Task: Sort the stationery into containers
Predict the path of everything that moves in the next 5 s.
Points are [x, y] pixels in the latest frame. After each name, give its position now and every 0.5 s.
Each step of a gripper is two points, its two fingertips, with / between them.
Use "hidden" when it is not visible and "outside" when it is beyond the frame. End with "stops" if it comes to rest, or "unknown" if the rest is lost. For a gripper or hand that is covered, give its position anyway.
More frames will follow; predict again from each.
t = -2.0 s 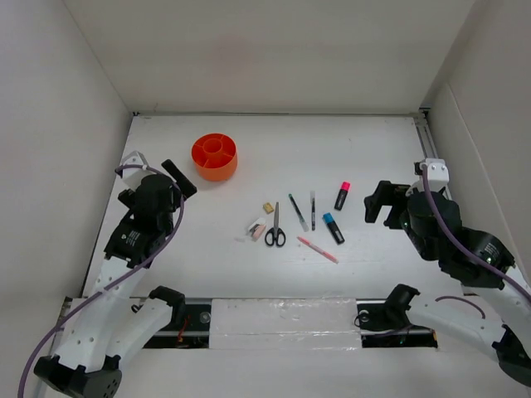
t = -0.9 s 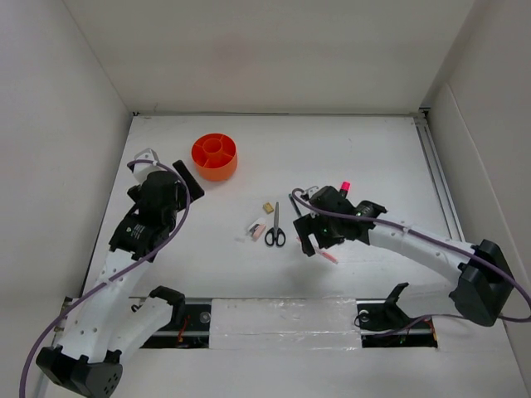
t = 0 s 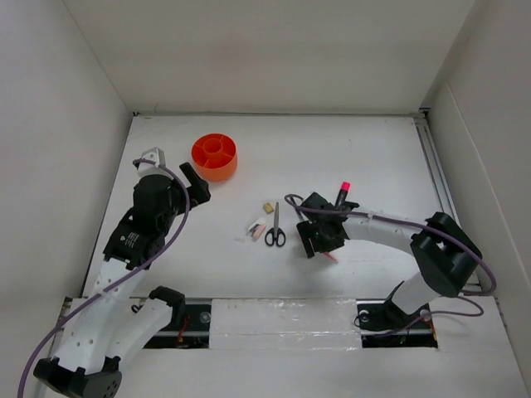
pink pen: [318, 250] [314, 252] [305, 259] [307, 231] [316, 222] [325, 221] [325, 225] [323, 228] stops
robot's left gripper: [175, 194]/[206, 182] [175, 194]/[206, 183] [172, 196]/[203, 183] [195, 221]/[218, 202] [223, 241]/[246, 219] [231, 246]/[249, 226] [233, 248]/[244, 233] [229, 249]/[238, 235] [233, 245]/[242, 232] [235, 246]/[243, 235] [235, 246]/[241, 238]
robot's right gripper: [308, 256]/[326, 251] [313, 257]/[313, 257] [307, 264]/[308, 264] [307, 234]/[307, 234] [318, 224]/[318, 224] [327, 223]/[327, 223] [325, 227]/[326, 227] [323, 231]/[323, 231] [322, 234]/[323, 233] stops

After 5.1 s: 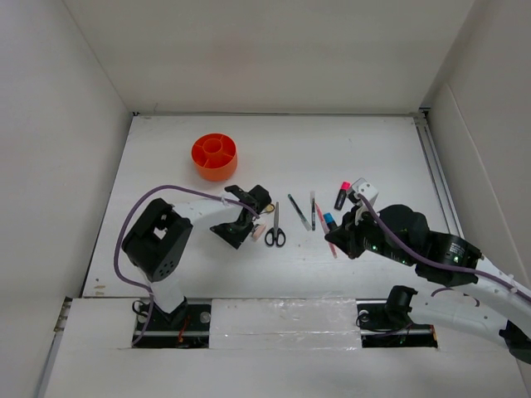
pink pen: [326, 231] [326, 231] [296, 245] [270, 243] [252, 242] [253, 234] [253, 232] [251, 231] [251, 229] [251, 225] [250, 222]
clear pen cap: hidden hidden hidden [236, 177] [238, 189] [239, 191] stops
robot's left gripper: [236, 245]/[241, 238] [239, 242]/[240, 240] [239, 181]/[241, 179] [237, 181]/[238, 181] [240, 190]/[241, 191] stops
robot's right gripper: [327, 234]/[327, 233] [326, 234]/[326, 234] [298, 248]/[298, 248] [261, 244]/[261, 244] [251, 249]/[251, 249] [254, 238]/[254, 238] [253, 236]/[253, 236] [251, 235]/[251, 235] [251, 233]/[251, 233] [251, 230]/[251, 230] [250, 224]/[250, 224]

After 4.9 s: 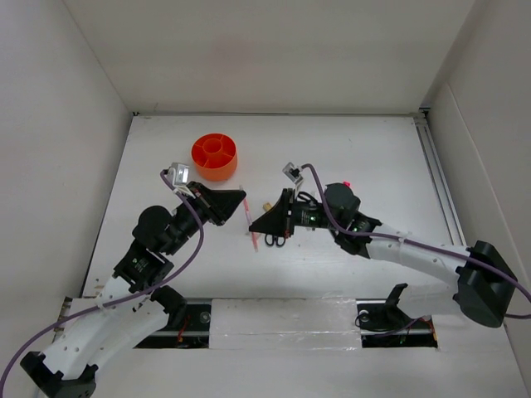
pink pen: [250, 222] [250, 220] [253, 218] [256, 218] [259, 216] [258, 208] [256, 201] [251, 196] [246, 191] stops
clear pen cap: [242, 190] [244, 187] [251, 189] [252, 190] [253, 188] [251, 180] [248, 173] [242, 168] [238, 164] stops
robot's left gripper: [243, 191]/[245, 191] [246, 189]/[247, 189] [252, 191]/[254, 191] [253, 192]/[254, 192] [254, 190]/[256, 190] [254, 183]/[255, 183] [251, 175]/[252, 176] [240, 176]/[242, 177] [228, 169]/[247, 171] [235, 183]/[254, 191] [241, 186]/[257, 194]
robot's right gripper: [250, 225]/[250, 225] [249, 222]/[249, 222] [252, 220]/[252, 220] [255, 221]/[255, 221] [259, 218]/[259, 218] [257, 211]/[257, 210] [256, 202]/[256, 202] [253, 202]/[253, 202] [245, 200]/[245, 200] stops

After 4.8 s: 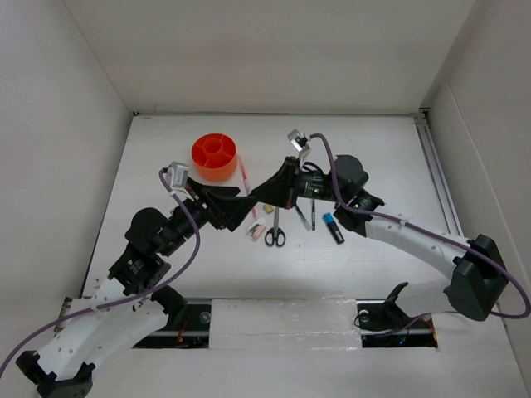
pink pen: [247, 187] [244, 195] [241, 185] [226, 158] [204, 128] hidden hidden hidden hidden [209, 144] [209, 144]
clear pen cap: [240, 160] [235, 168] [231, 160] [228, 154] hidden hidden hidden hidden hidden [203, 134] [203, 134]
robot's left gripper: [239, 187]/[257, 196] [243, 185]/[253, 189] [248, 186]/[249, 186] [237, 145]/[240, 144] [198, 109]/[200, 109] [205, 106]/[207, 106] [209, 112]/[211, 112] [211, 124]/[213, 124] [205, 131]/[215, 129] [179, 126]/[206, 113] [184, 159]/[202, 141]
robot's right gripper: [248, 194]/[248, 194] [245, 203]/[245, 202] [244, 205]/[244, 204] [288, 199]/[298, 189] [320, 227]/[330, 204] [321, 238]/[332, 216] [324, 243]/[332, 218] [323, 244]/[331, 219] [324, 246]/[332, 219] [315, 230]/[328, 211] [311, 207]/[334, 203]

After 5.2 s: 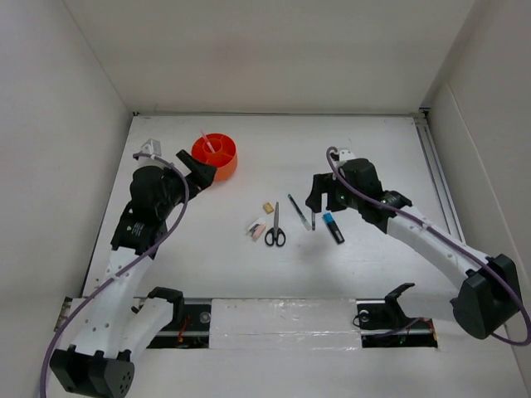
green pen: [298, 212] [298, 212] [298, 212] [298, 212] hidden [284, 185] [245, 202] [234, 206] [219, 178] hidden [205, 117]
robot's left gripper: [190, 181]/[213, 167] [168, 192]/[197, 179] [167, 195]/[196, 181] [167, 195]/[195, 181] [167, 195]/[196, 181] [212, 194]/[233, 190] [227, 188]/[241, 193] [234, 193]/[237, 194] [219, 167]/[220, 167] [201, 109]/[203, 109] [203, 114]/[205, 114]
robot's right gripper: [305, 203]/[326, 199] [293, 206]/[312, 199] [294, 212]/[307, 207] [295, 219]/[306, 215] [302, 216]/[302, 216] [284, 190]/[284, 190] [247, 212]/[247, 212] [236, 212]/[236, 212] [251, 221]/[265, 208] [287, 231]/[302, 216] [303, 241]/[319, 225]

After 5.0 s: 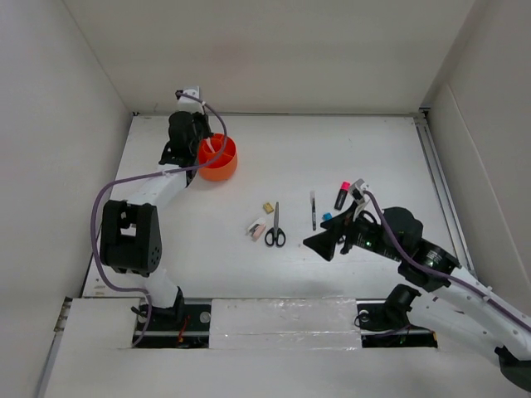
green pen: [205, 117] [211, 128] [208, 143] stops
black pen: [313, 211] [313, 211] [313, 211] [313, 211] [312, 211] [307, 211] [290, 206] [258, 198] [240, 204] [233, 206] [230, 207]
robot's left gripper: [203, 114]/[205, 114] [205, 118]/[211, 118] [192, 115]/[222, 113] [158, 104]/[191, 91] [167, 184]/[197, 172] [163, 183]/[193, 172] [202, 186]/[227, 186] [226, 191]/[244, 198] [228, 192]/[244, 197] [233, 193]/[235, 194] [230, 184]/[232, 184]
robot's right gripper: [303, 241]/[319, 225] [306, 243]/[322, 228] [303, 235]/[323, 224] [307, 221]/[325, 219] [307, 211]/[318, 210] [308, 208]/[309, 208] [294, 207]/[294, 207] [253, 205]/[253, 205] [240, 203]/[240, 203] [230, 212]/[230, 212] [231, 222]/[244, 206]

